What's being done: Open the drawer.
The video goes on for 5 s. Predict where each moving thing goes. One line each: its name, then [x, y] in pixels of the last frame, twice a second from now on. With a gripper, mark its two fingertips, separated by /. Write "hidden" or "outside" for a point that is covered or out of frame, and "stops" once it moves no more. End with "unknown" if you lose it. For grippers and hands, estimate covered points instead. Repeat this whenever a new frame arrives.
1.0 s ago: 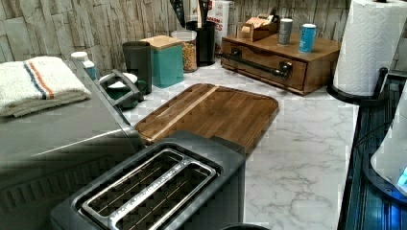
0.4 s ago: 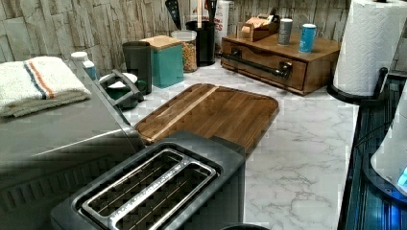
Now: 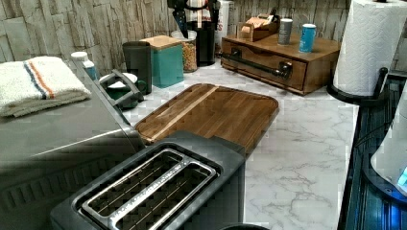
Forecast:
wooden drawer with black handle: [275, 61] [275, 61] [275, 61] [275, 61] [275, 61] [275, 61] [275, 61] [274, 61] [273, 62] [267, 64] [253, 69]
robot gripper: [186, 38]/[215, 30] [200, 37]/[227, 31] [218, 38]/[241, 32] [227, 47]/[247, 38] [234, 58]/[251, 46] [235, 67]/[251, 54] [235, 75]/[252, 61] [236, 81]/[253, 66] [237, 85]/[254, 69] [228, 87]/[245, 72] [210, 94]/[228, 78]

